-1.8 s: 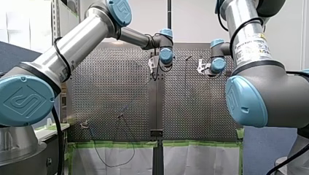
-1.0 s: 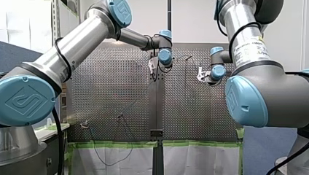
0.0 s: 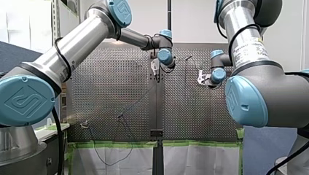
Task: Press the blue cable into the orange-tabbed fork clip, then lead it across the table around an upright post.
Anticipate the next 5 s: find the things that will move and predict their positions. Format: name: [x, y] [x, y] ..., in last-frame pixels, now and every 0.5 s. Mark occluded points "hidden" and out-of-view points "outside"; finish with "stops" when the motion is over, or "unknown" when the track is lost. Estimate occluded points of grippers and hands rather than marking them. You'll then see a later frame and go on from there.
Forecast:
blue cable: [134, 114] [134, 114] [135, 114] [135, 114] [135, 114] [137, 112] [140, 110] [143, 108] [146, 107] [148, 107] [149, 107]
robot's left gripper: [172, 64] [175, 66] [178, 64] [178, 62] [173, 69] [169, 71] [168, 70] [168, 68] stops
robot's right gripper: [212, 84] [212, 84] [211, 85] [211, 85] [213, 85] [214, 88] [220, 96] [225, 97] [231, 108] [234, 115] [233, 116]

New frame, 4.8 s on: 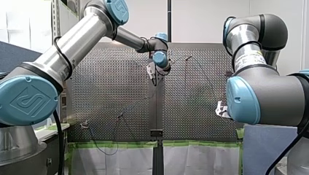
robot's left gripper: [168, 68] [168, 68] [171, 67] [177, 65] [179, 60] [177, 53] [179, 54] [179, 54] [175, 56] stops

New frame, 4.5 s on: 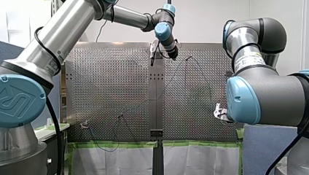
robot's left gripper: [175, 55] [175, 55] [175, 54] [176, 54] [174, 52] [169, 42] [165, 35] [164, 43] [162, 52] [159, 61] [154, 74]

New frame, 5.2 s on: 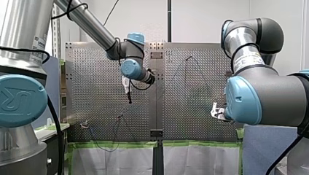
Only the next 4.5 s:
robot's left gripper: [152, 79] [146, 89] [138, 96] [133, 98] [134, 104] stops

